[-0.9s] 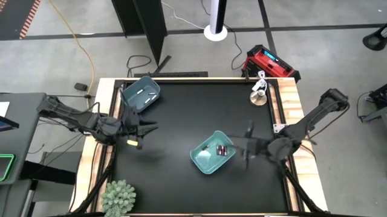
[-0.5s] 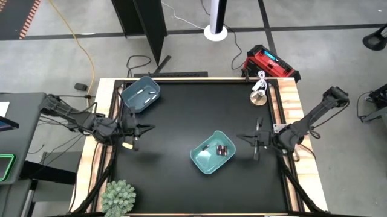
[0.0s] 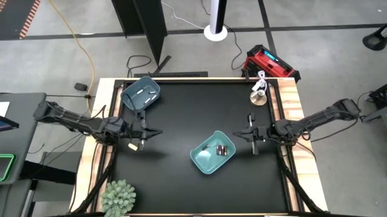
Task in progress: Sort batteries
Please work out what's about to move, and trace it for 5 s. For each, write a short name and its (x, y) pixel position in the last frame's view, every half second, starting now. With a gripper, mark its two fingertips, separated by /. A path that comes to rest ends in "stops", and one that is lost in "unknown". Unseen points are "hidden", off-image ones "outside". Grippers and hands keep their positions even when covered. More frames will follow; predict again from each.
left gripper: (163, 132)/(163, 131) (156, 129)/(156, 129) (150, 128)/(150, 127) (150, 130)/(150, 130) stops
right gripper: (232, 134)/(232, 133) (238, 133)/(238, 132) (242, 133)/(242, 132) stops

